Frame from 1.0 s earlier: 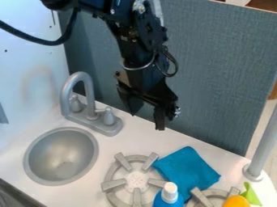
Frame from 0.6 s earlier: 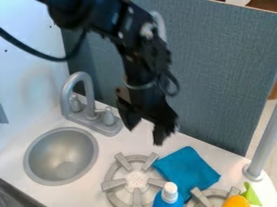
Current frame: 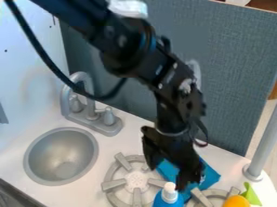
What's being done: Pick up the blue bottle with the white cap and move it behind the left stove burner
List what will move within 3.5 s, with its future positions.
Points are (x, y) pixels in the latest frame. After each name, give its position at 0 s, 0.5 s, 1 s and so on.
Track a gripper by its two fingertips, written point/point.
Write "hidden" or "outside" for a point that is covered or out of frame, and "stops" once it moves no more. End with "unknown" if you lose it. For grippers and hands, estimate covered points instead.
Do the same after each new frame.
blue bottle with white cap: (168, 203) (168, 203) (170, 203) (171, 195) (166, 151) (155, 131) (151, 127) (148, 125)
black robot gripper: (152, 169)/(180, 190) (153, 183)/(179, 204) (162, 191)/(182, 205) (167, 183)/(183, 193) (158, 127)/(174, 132) (149, 112)/(163, 115) (146, 108)/(159, 112) (143, 106)/(156, 110)

